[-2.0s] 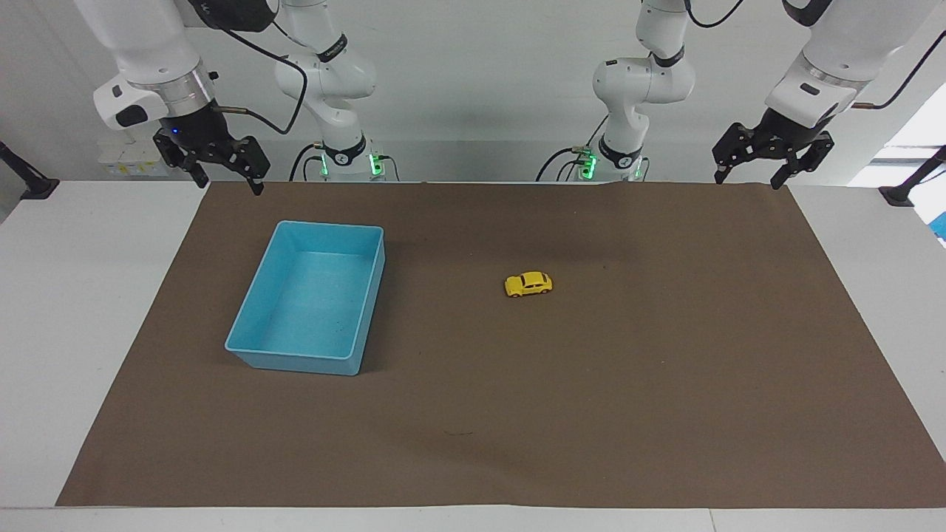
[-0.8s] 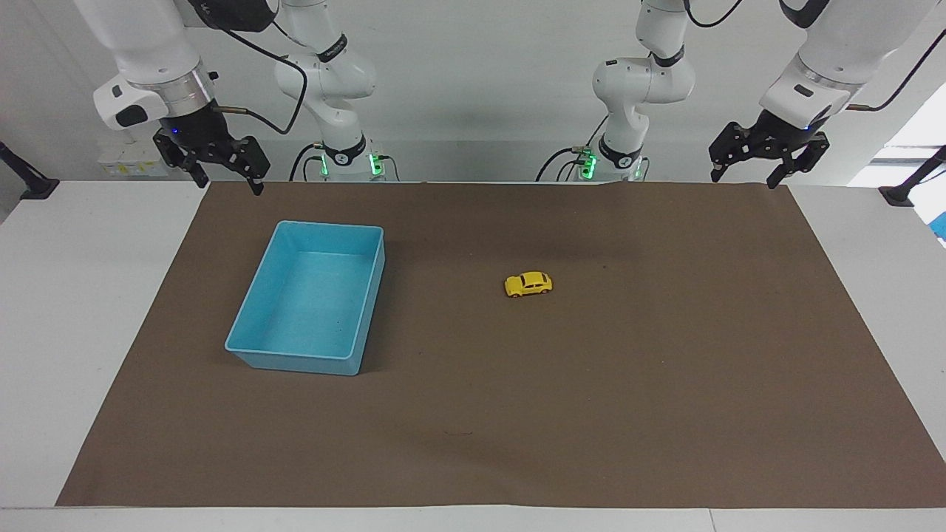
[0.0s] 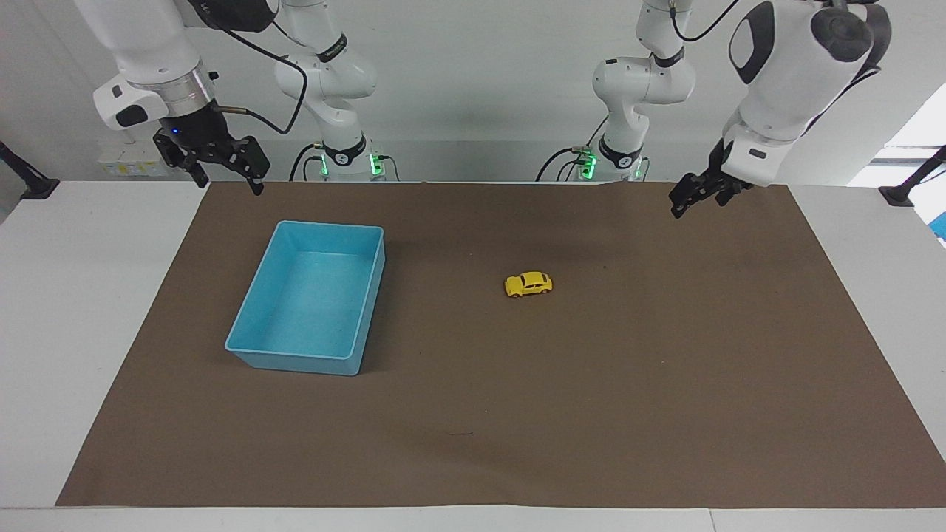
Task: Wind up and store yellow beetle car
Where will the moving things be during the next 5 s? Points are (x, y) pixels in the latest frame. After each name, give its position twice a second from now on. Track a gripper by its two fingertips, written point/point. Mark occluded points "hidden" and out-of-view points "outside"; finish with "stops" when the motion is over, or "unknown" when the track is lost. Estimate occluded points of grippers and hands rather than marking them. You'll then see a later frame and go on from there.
yellow toy beetle car: (528, 284) (528, 284) (528, 284) (528, 284) (528, 284) (528, 284) (531, 284) (552, 287) (597, 293) (570, 296) (528, 303)
robot's left gripper: (677, 215)/(718, 203) (632, 251)/(650, 222) (582, 280)/(572, 246) (539, 289)/(530, 258) (539, 297)/(530, 266) (531, 291)/(526, 275) (542, 292)/(538, 277) (588, 299)/(583, 284) (608, 302)/(601, 286) (625, 299)/(611, 263) (644, 300)/(628, 263)

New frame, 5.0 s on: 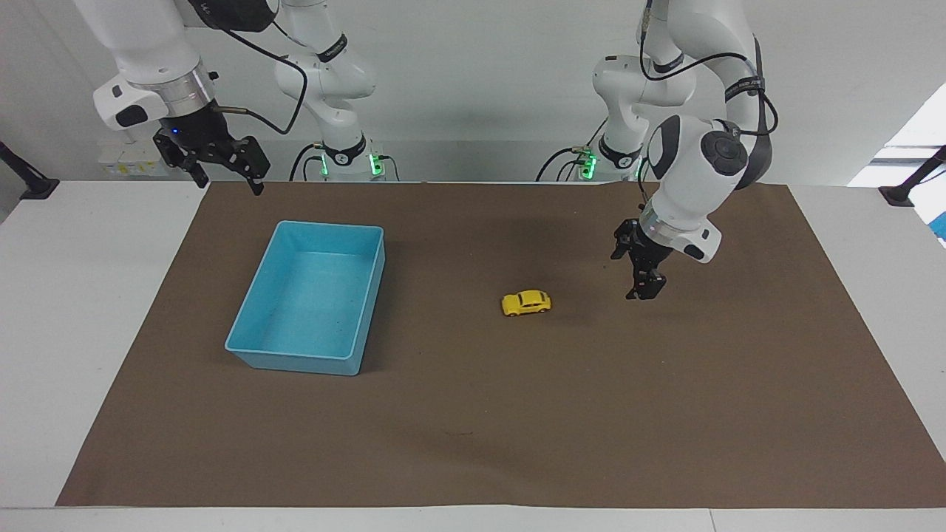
yellow toy beetle car: (526, 303) (395, 325) (393, 325) (393, 325) (393, 325) (393, 325) (393, 325) (393, 325) (393, 325) (393, 325) (408, 312)
robot's left gripper: (646, 300)/(629, 263) (690, 302)/(672, 265) (722, 290)/(720, 257) (739, 261)/(771, 247) (730, 217)/(780, 217) (724, 188)/(778, 190) stops
robot's right gripper: (205, 183)/(257, 190) (205, 183)/(257, 190) (208, 183)/(260, 190) (232, 210)/(283, 212) (294, 261)/(342, 263) (345, 287)/(386, 299) (367, 280)/(394, 307) (386, 291)/(388, 328) (398, 314)/(391, 350) (396, 319)/(393, 337) (417, 299)/(417, 317)

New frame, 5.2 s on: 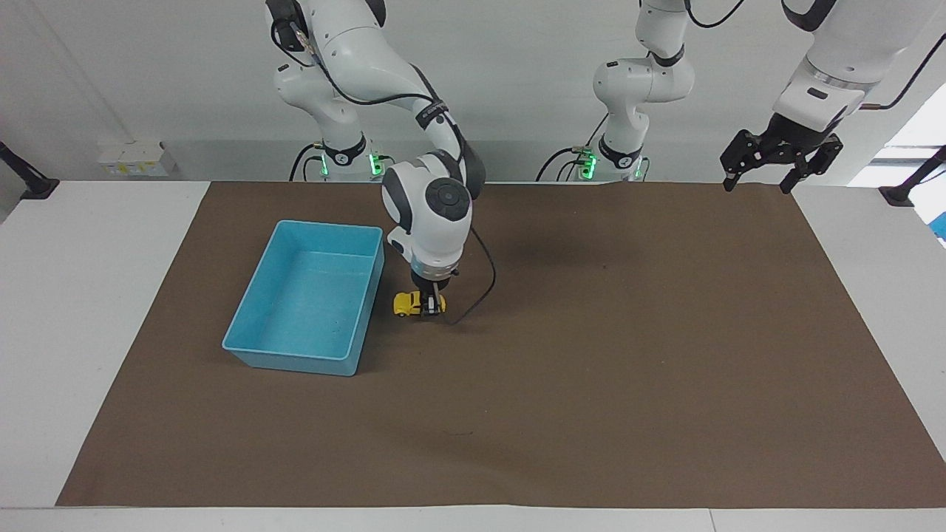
yellow toy beetle car: (418, 303) (411, 293) (375, 263) (361, 268) (330, 277) (317, 276) (319, 281) (322, 289) stops
robot's right gripper: (421, 290)/(423, 309) (399, 272)/(402, 292) (375, 248)/(389, 265) (360, 253)/(381, 263) (323, 269)/(345, 273) (305, 266)/(326, 268) (314, 278)/(334, 279) (302, 277)/(340, 278) (275, 254)/(320, 258) (221, 234)/(271, 240) (194, 211)/(245, 216)

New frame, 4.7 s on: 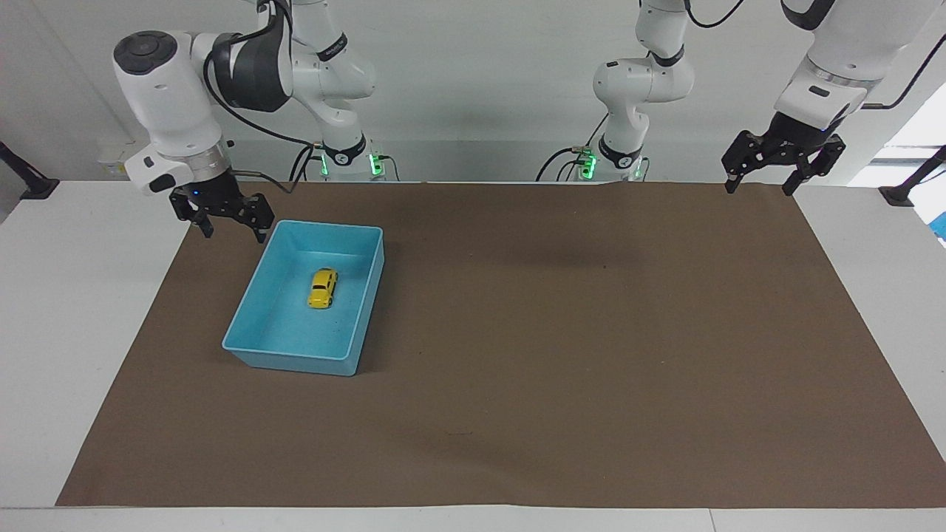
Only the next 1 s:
robot's right gripper: (203, 229)/(252, 235) (186, 185)/(239, 190) (183, 176)/(237, 181)

